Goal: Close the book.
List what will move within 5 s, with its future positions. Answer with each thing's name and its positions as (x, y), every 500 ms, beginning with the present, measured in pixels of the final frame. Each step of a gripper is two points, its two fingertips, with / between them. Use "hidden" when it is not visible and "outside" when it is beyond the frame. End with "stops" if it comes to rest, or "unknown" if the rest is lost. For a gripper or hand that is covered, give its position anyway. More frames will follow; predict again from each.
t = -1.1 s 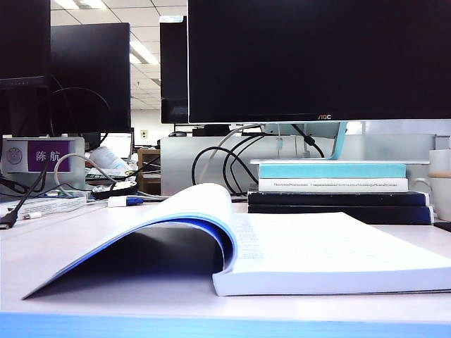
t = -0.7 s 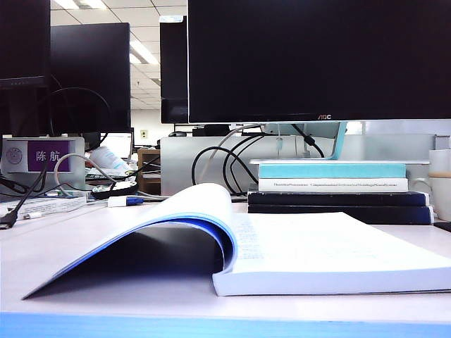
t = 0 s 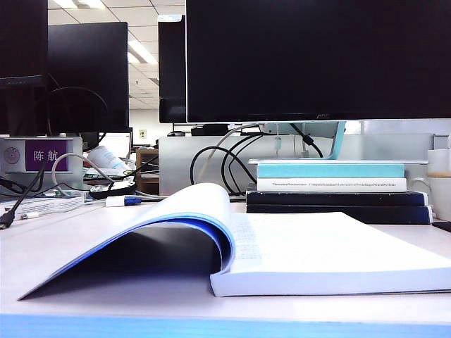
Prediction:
blue paperback book: (259, 248) (259, 248) (259, 248) (259, 248) (259, 248) (259, 248) (259, 248) (259, 248) (257, 246) (261, 244) (295, 248)
robot's left gripper: outside outside outside outside (61, 75)/(70, 66) (76, 135)/(88, 127) (94, 179)/(94, 179) (179, 251)/(179, 251) (181, 252)/(181, 252) (162, 218)/(162, 218) (284, 82)/(284, 82)
robot's right gripper: outside outside outside (404, 15)/(404, 15) (397, 15)/(397, 15) (392, 48)/(392, 48) (370, 49)/(370, 49) (351, 44)/(351, 44) (351, 44)/(351, 44) (351, 45)/(351, 45) (361, 56)/(361, 56)

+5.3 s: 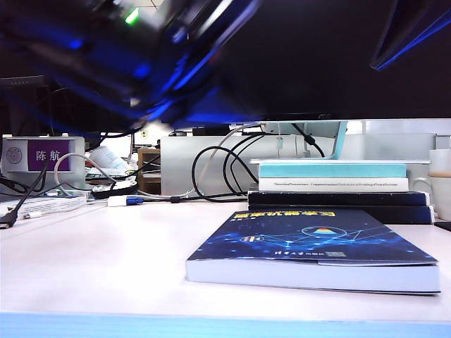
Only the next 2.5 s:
robot's left gripper: (260, 122)/(260, 122) (134, 42)/(134, 42) outside outside outside outside
robot's right gripper: (380, 72)/(380, 72) (383, 73)/(383, 73) (403, 22)/(403, 22) outside outside outside

